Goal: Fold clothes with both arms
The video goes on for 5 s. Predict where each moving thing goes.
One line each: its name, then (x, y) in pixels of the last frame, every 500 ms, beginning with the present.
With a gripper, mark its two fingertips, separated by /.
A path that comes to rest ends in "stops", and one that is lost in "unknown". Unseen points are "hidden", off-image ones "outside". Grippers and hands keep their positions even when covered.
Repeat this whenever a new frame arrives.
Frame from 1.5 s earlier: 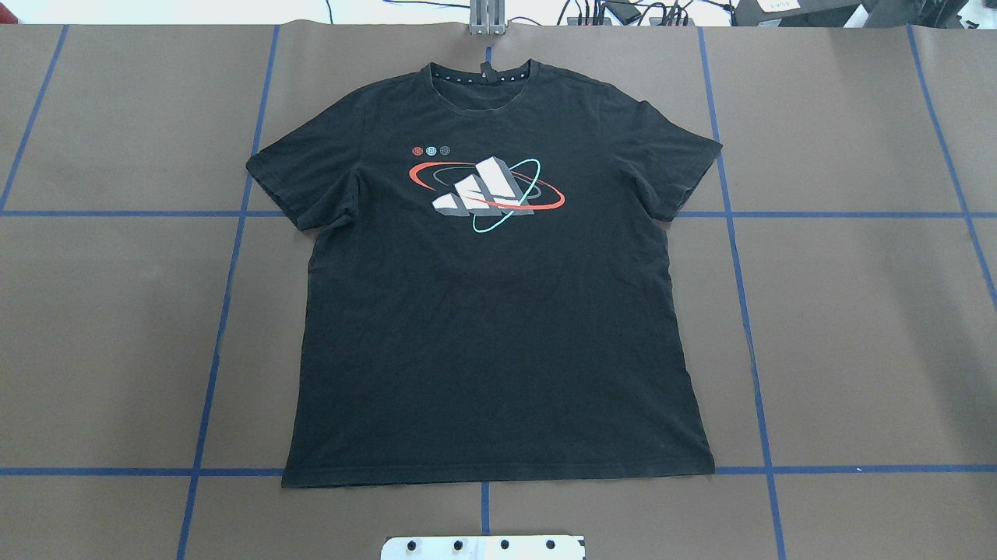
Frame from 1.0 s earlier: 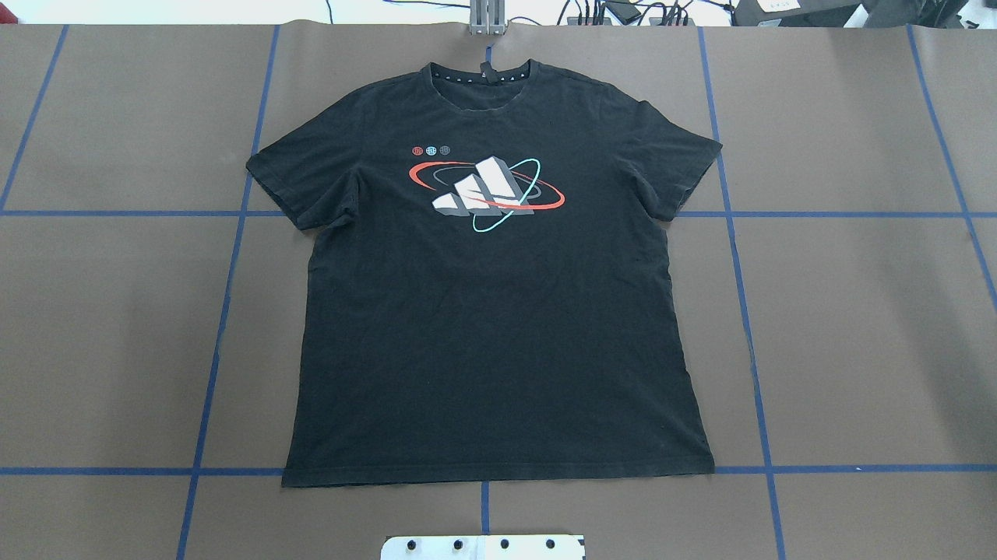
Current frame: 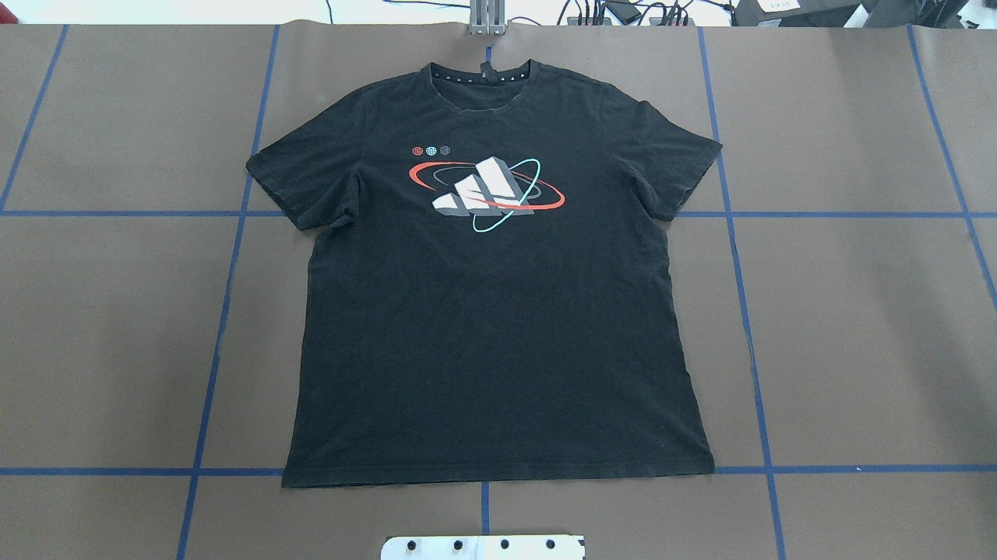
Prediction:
robot's right gripper: outside outside (992, 209)/outside (926, 198)/(971, 182) (775, 141)/(823, 138) (689, 138)/(734, 144) (689, 145)/(727, 151) (693, 145)/(725, 151) (700, 139)/(720, 143) (707, 136)/(708, 136) (650, 134)/(651, 134)

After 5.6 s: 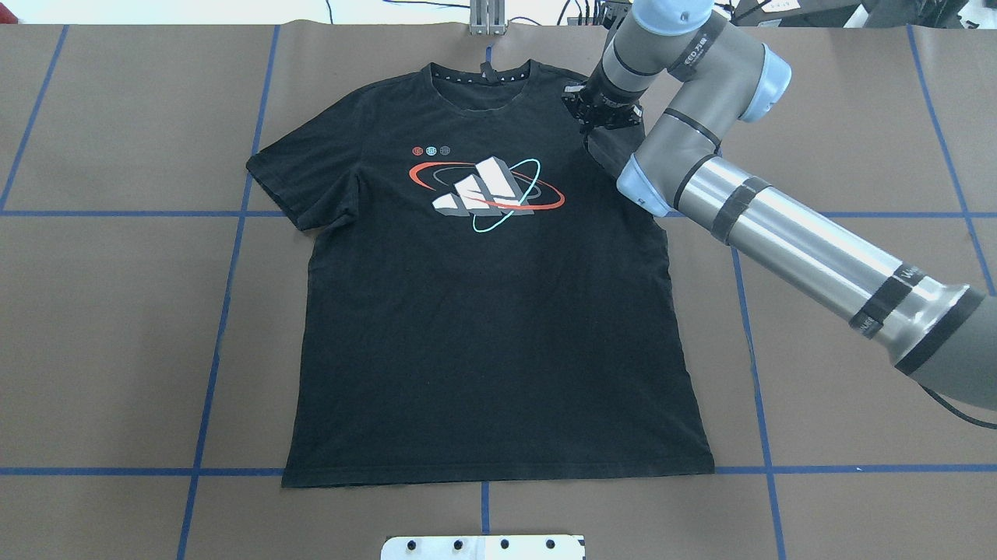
robot's left gripper: outside outside (65, 110)/(117, 119) (172, 133)/(216, 141) (213, 148)/(249, 155) (239, 156)/(266, 163) (249, 163)/(269, 168) (271, 149)/(272, 149) (348, 132)/(349, 132) (391, 141)/(391, 141) (394, 144)/(408, 142)
robot's right gripper: (584, 131)/(584, 131) (556, 129)/(566, 132) (551, 144)/(596, 161) (619, 190)/(670, 209) (626, 192)/(677, 211) stops

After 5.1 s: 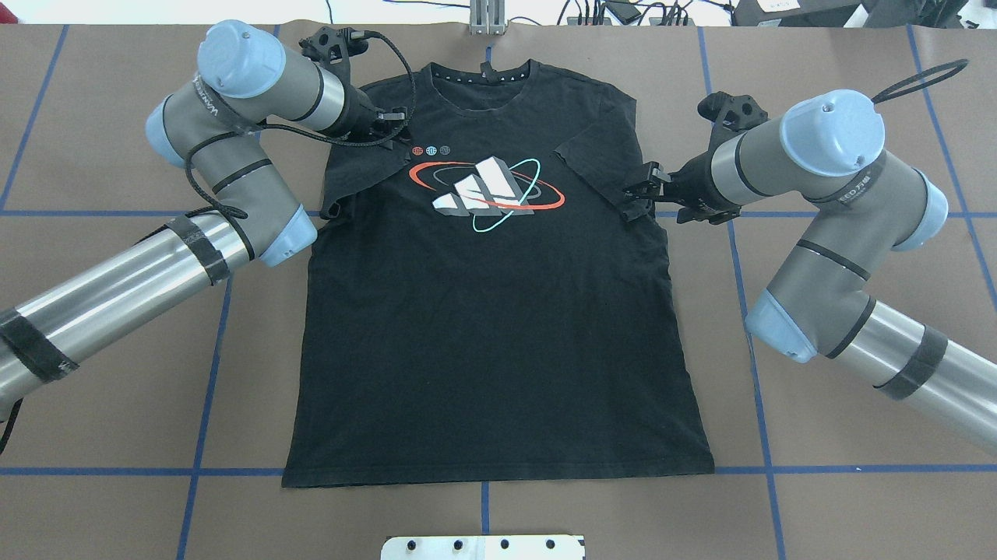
robot's left gripper: (396, 145)/(412, 142) (376, 150)/(417, 143) (348, 164)/(390, 157) (343, 156)/(386, 150) (341, 151)/(385, 144) (340, 152)/(384, 145) (335, 154)/(379, 148) (311, 199)/(354, 187) (262, 346)/(305, 326) (265, 456)/(305, 434) (273, 479)/(304, 463)
robot's right gripper: (626, 199)/(676, 217) (627, 235)/(676, 259) (687, 346)/(737, 376) (690, 423)/(740, 456) (690, 443)/(739, 472) (693, 455)/(734, 479) (705, 469)/(711, 473) (703, 471)/(703, 471) (700, 471)/(700, 471) stops

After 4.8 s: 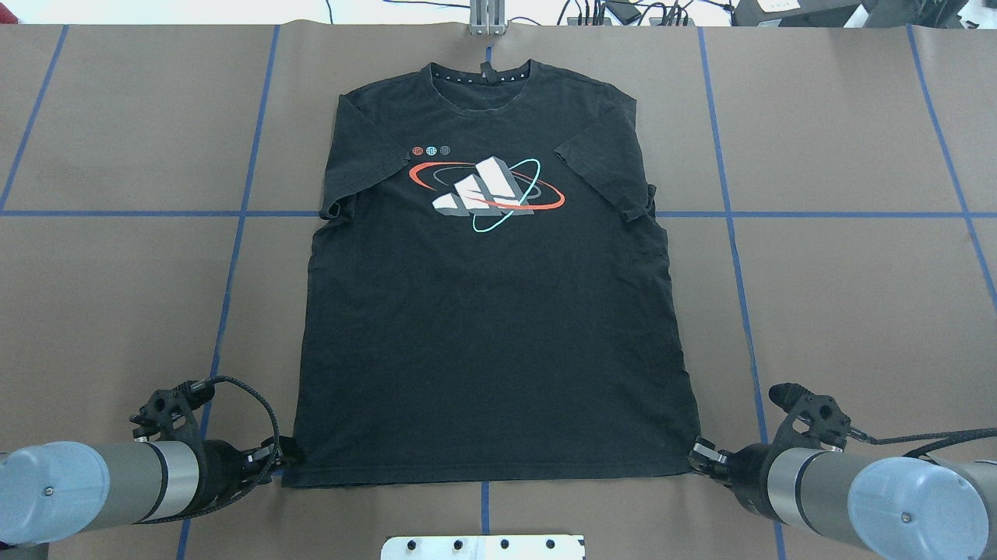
black printed t-shirt: (492, 283) (492, 283) (492, 283) (492, 283) (490, 291) (490, 313) (490, 292) (489, 258) (488, 224) (488, 213) (488, 205)
robot's left gripper: (271, 474)/(304, 457) (280, 479)/(301, 469) (283, 485)/(299, 477) (288, 484)/(293, 481) (285, 493)/(286, 492) (270, 499)/(271, 499) (283, 409)/(284, 408) (283, 307)/(284, 306) (284, 221)/(285, 220) (295, 160)/(296, 159) (308, 132)/(309, 132)
robot's right gripper: (697, 464)/(698, 464) (696, 464)/(697, 465) (696, 464)/(697, 465) (696, 464)/(697, 465) (702, 464)/(703, 464) (732, 485)/(733, 486) (716, 428)/(716, 428) (687, 293)/(687, 293) (699, 209)/(699, 210) (689, 163)/(690, 163) (686, 149)/(686, 149)

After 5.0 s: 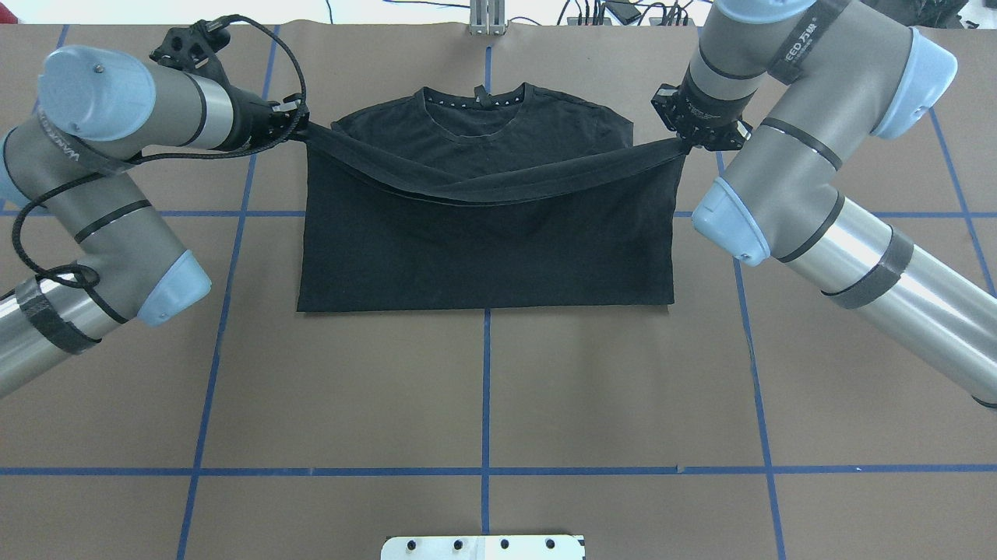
robot's left gripper: (306, 134)/(307, 133) (312, 134)/(313, 134) (304, 139)/(305, 138) (304, 136)/(304, 135) (306, 133)/(308, 132) (301, 132)/(312, 125) (294, 120)/(310, 111) (291, 119)/(307, 110) stops
robot's right gripper: (685, 149)/(686, 149) (675, 146)/(676, 146) (673, 148)/(674, 148) (672, 147)/(672, 148) (669, 147)/(670, 147) (649, 132)/(678, 147) (648, 147)/(679, 169) (660, 232)/(688, 262) (644, 269)/(671, 299) (637, 282)/(663, 311) (641, 286)/(662, 309)

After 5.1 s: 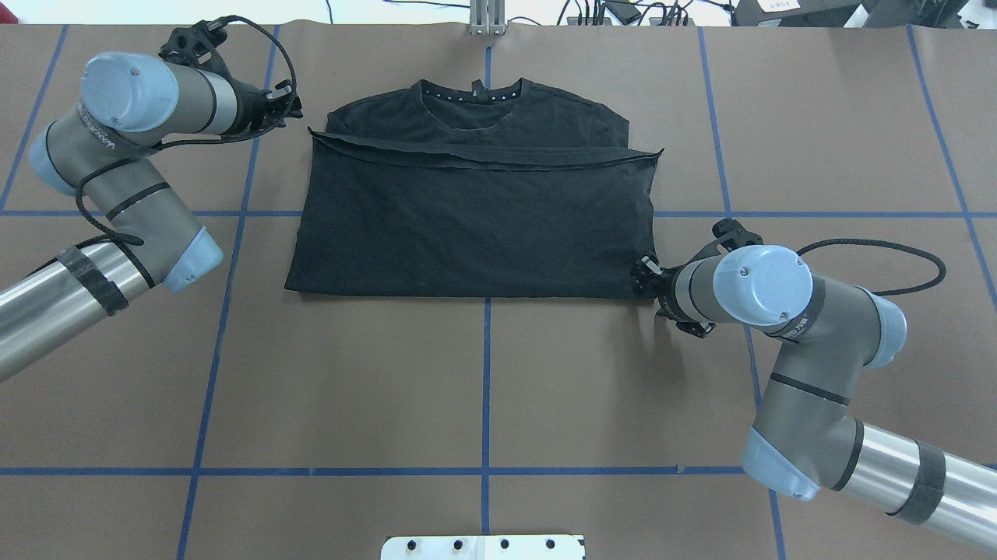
black printed t-shirt: (478, 196) (478, 196) (501, 216) (553, 309) (567, 347) (569, 352) (569, 352) (569, 352) (569, 352) (557, 342) (542, 330)
robot's left gripper: (285, 122)/(301, 113) (285, 122)/(301, 113) (290, 118)/(306, 109) (299, 124)/(315, 115) (281, 165)/(299, 153) (321, 268)/(346, 253) (329, 324)/(357, 311) (331, 332)/(355, 321) (349, 325)/(349, 325) (339, 300)/(340, 300) (351, 160)/(351, 160)
robot's right gripper: (643, 289)/(659, 307) (651, 298)/(652, 299) (674, 327)/(674, 328) (680, 490)/(681, 491) (673, 555)/outside (649, 448)/(699, 503) (640, 427)/(691, 483) (638, 423)/(687, 478) (639, 423)/(688, 478) (639, 416)/(688, 471) (637, 395)/(684, 450)

